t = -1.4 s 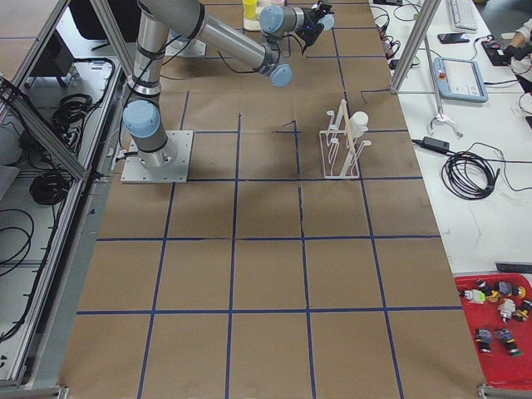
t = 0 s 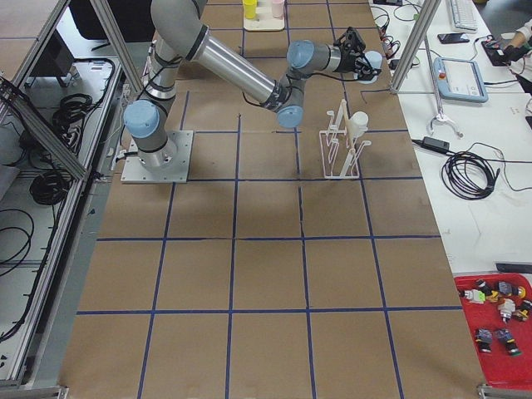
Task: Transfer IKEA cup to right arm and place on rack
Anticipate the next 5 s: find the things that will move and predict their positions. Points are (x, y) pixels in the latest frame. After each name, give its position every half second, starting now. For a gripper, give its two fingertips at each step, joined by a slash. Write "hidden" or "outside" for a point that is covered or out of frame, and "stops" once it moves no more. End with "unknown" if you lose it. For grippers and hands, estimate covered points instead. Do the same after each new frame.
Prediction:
light blue cup: (371, 67) (375, 91) (379, 116) (379, 133) (371, 141) (364, 148) stops
robot's left gripper: outside outside/(313, 1) outside outside stops
robot's right gripper: (373, 59)/(380, 72) (394, 88)/(402, 100) (389, 114)/(397, 127) (382, 125)/(389, 139) (375, 128)/(381, 142) (372, 127)/(380, 144) (376, 119)/(385, 138) (374, 99)/(383, 120) (346, 72)/(353, 92) (300, 60)/(307, 78) (281, 52)/(287, 69)

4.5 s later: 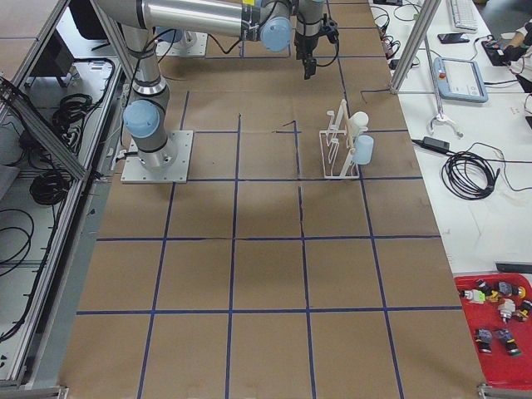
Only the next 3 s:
robot's right gripper: (300, 60)/(307, 78) (282, 52)/(287, 70) (270, 52)/(275, 69) stops

